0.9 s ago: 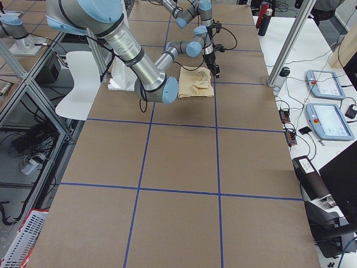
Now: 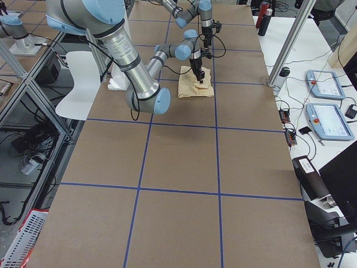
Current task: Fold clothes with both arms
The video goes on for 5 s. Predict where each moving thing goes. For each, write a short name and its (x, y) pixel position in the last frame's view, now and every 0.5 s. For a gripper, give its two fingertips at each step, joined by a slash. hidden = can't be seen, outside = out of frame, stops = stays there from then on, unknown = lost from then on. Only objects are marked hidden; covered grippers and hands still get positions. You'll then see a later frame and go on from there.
robot's left gripper: (210, 46)/(207, 52) (210, 46)/(207, 52) (210, 46)/(207, 52) (210, 46)/(207, 52) (210, 46)/(207, 52) (210, 44)/(207, 50) (212, 31)/(208, 37) (219, 3)/(214, 10) outside outside outside
robot's right gripper: (199, 81)/(202, 83) (198, 83)/(200, 84) (203, 84)/(203, 84) (210, 90)/(211, 91) (212, 89)/(216, 92) (216, 81)/(222, 88) (221, 87)/(226, 96) (219, 123)/(227, 135) (196, 168)/(202, 187) (184, 177)/(184, 197) (187, 168)/(189, 186)

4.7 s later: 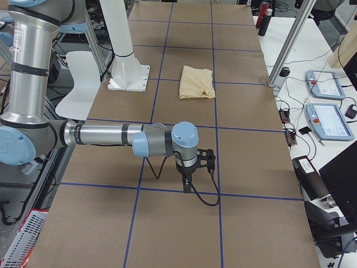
robot's right gripper: (187, 171)/(187, 190) (187, 167)/(189, 185) (183, 167)/(185, 186) (179, 168)/(182, 187) (180, 167)/(182, 186) (179, 167)/(181, 186) stops

